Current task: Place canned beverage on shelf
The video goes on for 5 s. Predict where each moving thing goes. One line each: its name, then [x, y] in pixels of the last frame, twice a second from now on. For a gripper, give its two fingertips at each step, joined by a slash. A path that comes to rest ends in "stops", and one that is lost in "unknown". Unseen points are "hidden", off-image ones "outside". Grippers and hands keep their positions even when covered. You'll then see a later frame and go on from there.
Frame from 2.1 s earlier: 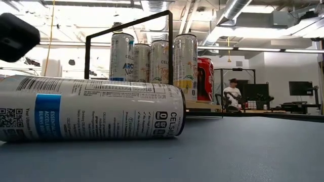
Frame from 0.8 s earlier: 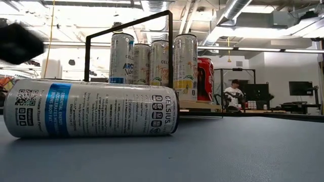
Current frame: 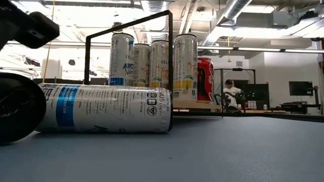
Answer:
white and blue Celsius can: [101, 109] [101, 109] [108, 110] stops
white and blue Celsius can: [8, 107] [8, 107] [31, 91] [52, 43] [71, 27] [90, 11] [103, 1] [106, 2] [109, 2] [113, 2] [114, 2]
robot's left gripper: outside outside outside [36, 62]/[26, 46] [59, 14]/outside outside outside outside outside/[121, 4] outside/[123, 5] outside/[123, 6]

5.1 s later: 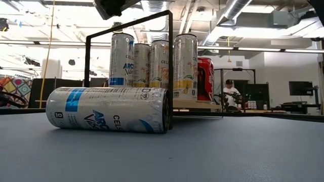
white and blue Celsius can: [114, 2] [114, 2] [114, 2] [114, 2] [117, 2] [119, 1] [149, 9] [157, 14] [158, 18] [159, 32] [152, 48]
robot's left gripper: outside/[123, 6] outside/[123, 6] outside/[123, 6] outside/[124, 6] [127, 1]/[137, 3] outside outside outside outside outside outside
robot's right gripper: outside outside outside outside outside outside outside outside outside [175, 3]/[159, 3] [165, 22]/[151, 22]

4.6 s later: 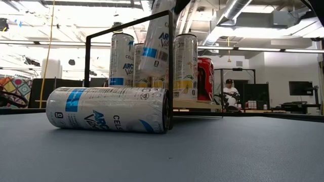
white and blue Celsius can: [159, 35] [150, 52] [150, 55] [149, 59] [148, 63] stops
robot's right gripper: [173, 9]/[158, 8] [163, 25]/[149, 24] [163, 32]/[148, 31] [159, 34]/[144, 33] [160, 30]/[144, 29] [163, 2]/[157, 6] [167, 25]/[167, 26] [167, 40]/[167, 40] [153, 35]/[153, 35] [164, 39]/[164, 39] [158, 39]/[158, 39]

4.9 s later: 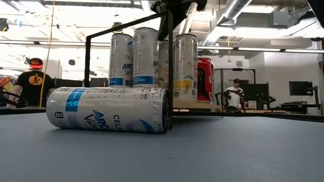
white and blue Celsius can: [146, 63] [144, 63] [143, 63] [141, 63] [141, 63] [139, 63] stops
robot's left gripper: outside outside outside outside outside outside outside outside outside outside [102, 14]/outside
robot's right gripper: [160, 40]/[160, 40] [159, 40]/[159, 40] [159, 38]/[159, 38] [156, 38]/[156, 38] [161, 45]/[161, 45] [156, 40]/[156, 40] [159, 39]/[159, 39] [154, 39]/[154, 39] [171, 4]/[171, 4] outside outside

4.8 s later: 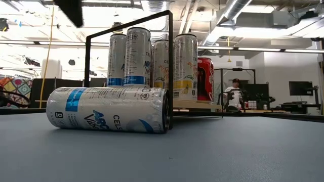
white and blue Celsius can: [108, 110] [106, 110] [103, 110] [95, 109] hidden hidden hidden hidden hidden hidden hidden
robot's left gripper: [78, 12]/outside [99, 52]/[73, 36] [92, 93]/[66, 93] [64, 122]/[34, 124] [77, 67]/[53, 51] outside outside outside outside stops

